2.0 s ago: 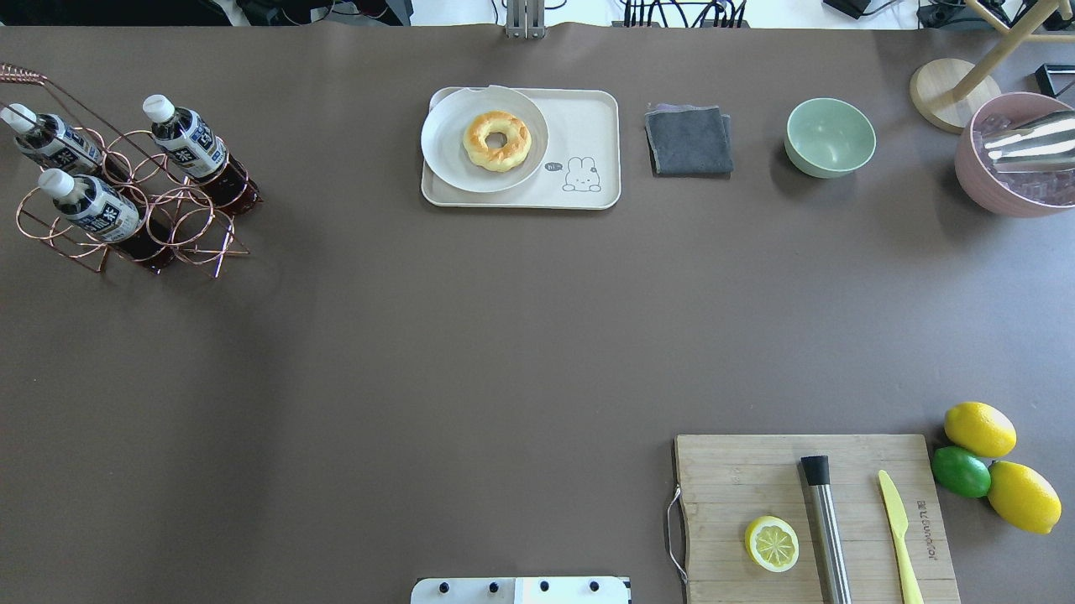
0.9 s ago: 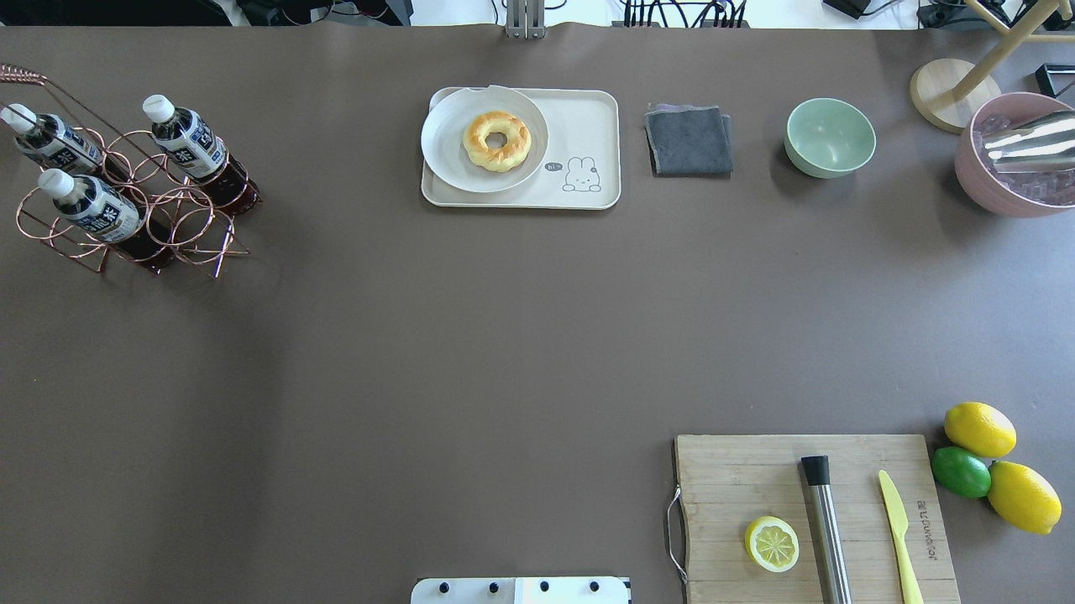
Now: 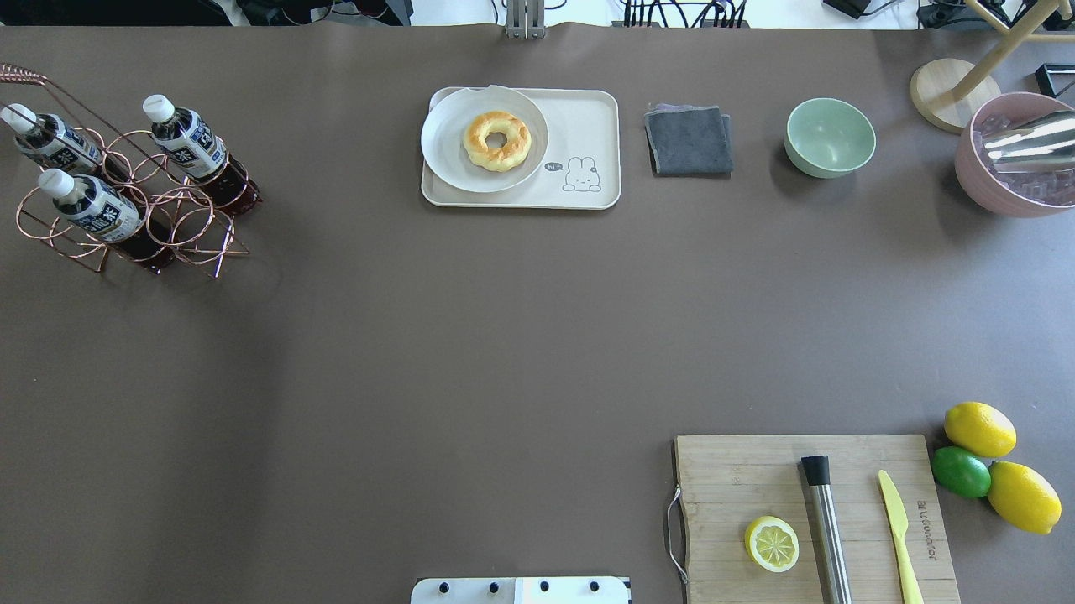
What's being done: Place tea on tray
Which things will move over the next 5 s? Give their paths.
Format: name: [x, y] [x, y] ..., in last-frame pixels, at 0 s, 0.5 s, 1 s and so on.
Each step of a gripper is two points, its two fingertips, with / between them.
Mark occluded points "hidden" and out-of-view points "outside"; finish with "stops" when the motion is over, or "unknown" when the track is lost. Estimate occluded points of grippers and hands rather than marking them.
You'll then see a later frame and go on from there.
tea bottle with white cap: [111, 220] [111, 220] [111, 220] [111, 220] [111, 220] [111, 220] [111, 220] [111, 219] [111, 218] [111, 217] [84, 188]
robot's left gripper: outside outside outside outside outside outside outside/[15, 187] [25, 170]/[87, 189] [43, 177]/[90, 191] [59, 180]/[83, 187] [12, 138]/[37, 144]

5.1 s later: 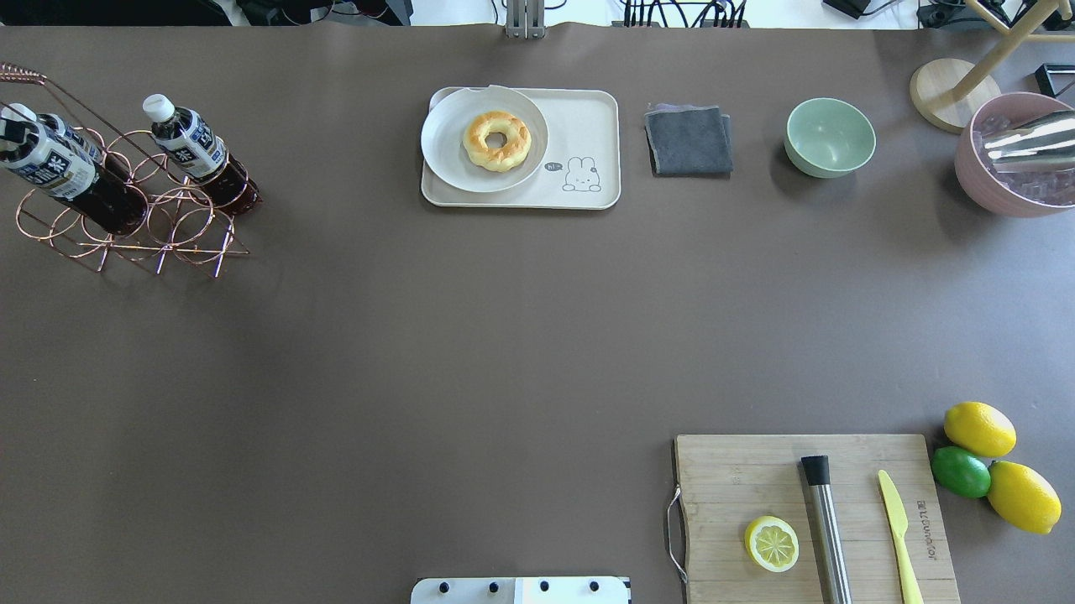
tea bottle with white cap: [76, 180] [51, 148] [165, 187] [291, 231] [417, 275] [499, 326] [519, 344] stops
robot's left gripper: outside/[19, 131] outside outside/[14, 89] [168, 150]/[203, 154] [374, 221]/[408, 221] [479, 286]/[511, 286] [505, 310]/[534, 310] [507, 314]/[536, 314] [511, 317]/[540, 317] [506, 319]/[536, 319] [498, 317]/[531, 317]

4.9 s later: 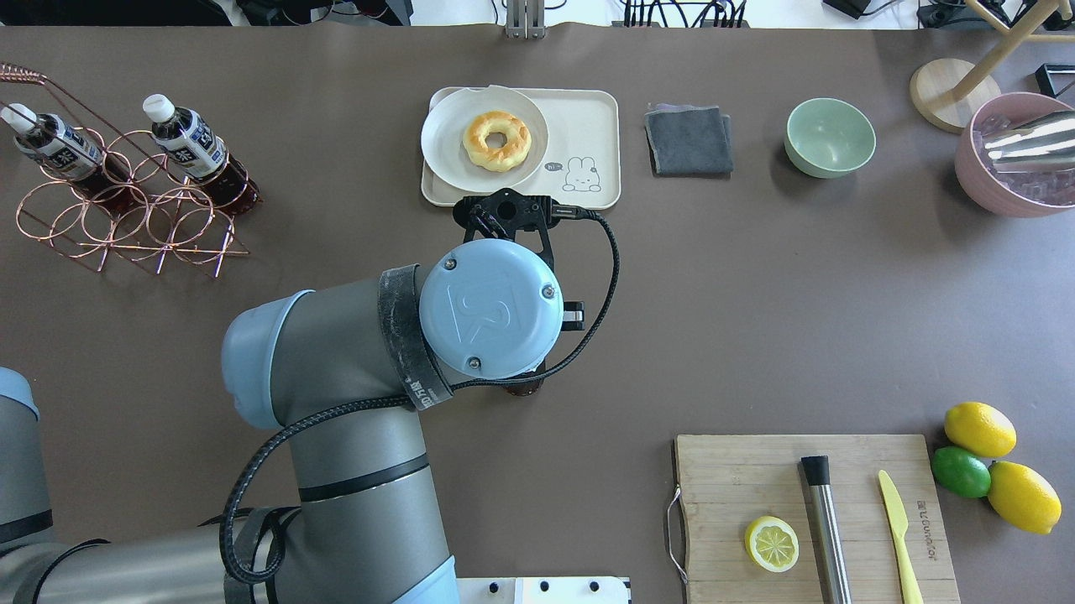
robot's left gripper: [503, 320]/[532, 320] [473, 306]/[546, 306] [374, 269]/[455, 273] [249, 238]/[329, 249] [134, 241]/[204, 253] [117, 243]/[186, 254] [46, 226]/[116, 243] outside/[39, 234] outside/[26, 238] stops
robot's right gripper: outside outside outside [1018, 244]/outside [885, 275]/[949, 281] [712, 302]/[781, 312] [586, 320]/[665, 328] [498, 305]/[577, 313] [482, 306]/[551, 305] [487, 319]/[543, 314] [484, 331]/[532, 325]

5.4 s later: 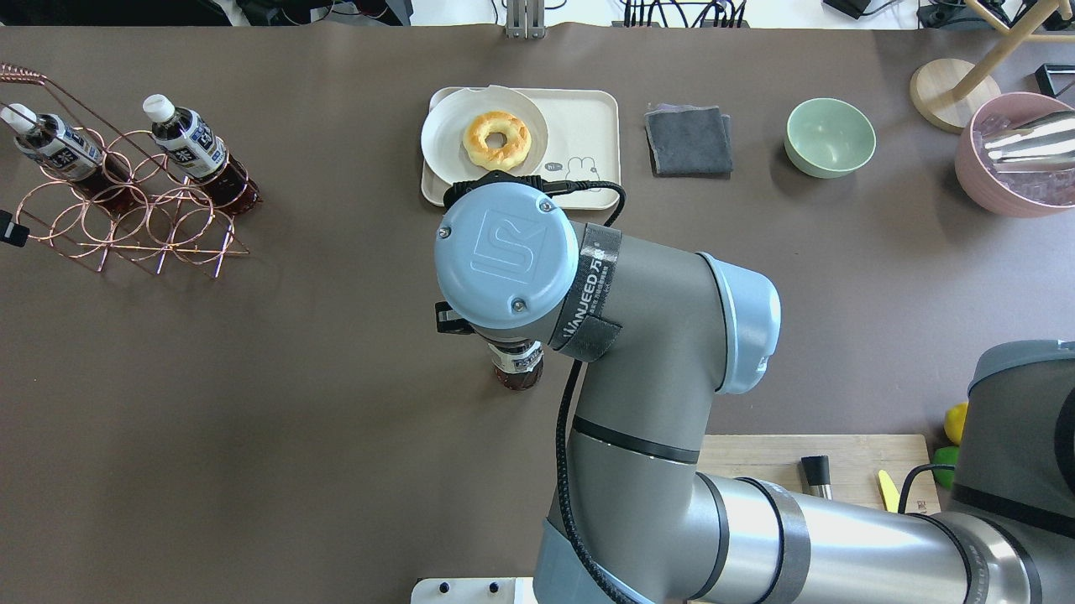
tea bottle with white cap: [516, 347] [526, 312] [567, 171] [576, 123] [586, 96] [591, 94] [590, 98] stops
robot's left gripper: outside/[21, 237] outside outside outside outside outside outside outside outside outside outside
robot's right gripper: [495, 325]/[522, 322] [513, 265]/[542, 262] [551, 132]/[578, 130] [573, 55]/[597, 52] [577, 54]/[600, 51] [576, 57]/[599, 54] [576, 59]/[599, 56] [557, 54]/[613, 48] [591, 19]/[663, 17] [776, 83]/[850, 71] [1034, 141]/outside

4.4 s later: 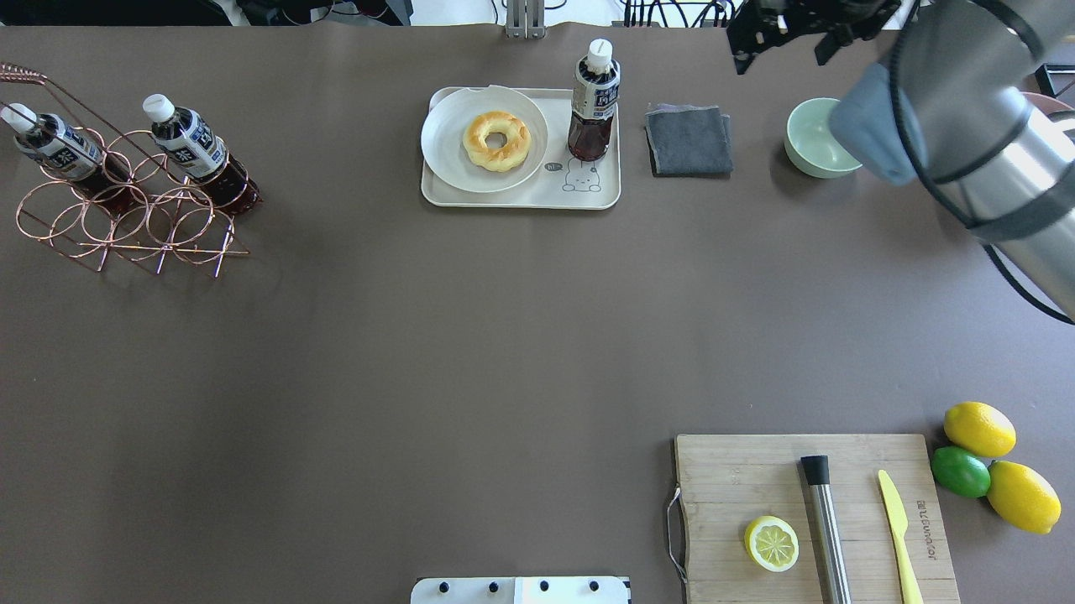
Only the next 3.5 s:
robot's right gripper: [751, 74]/[825, 65] [1009, 138]/outside outside outside stops

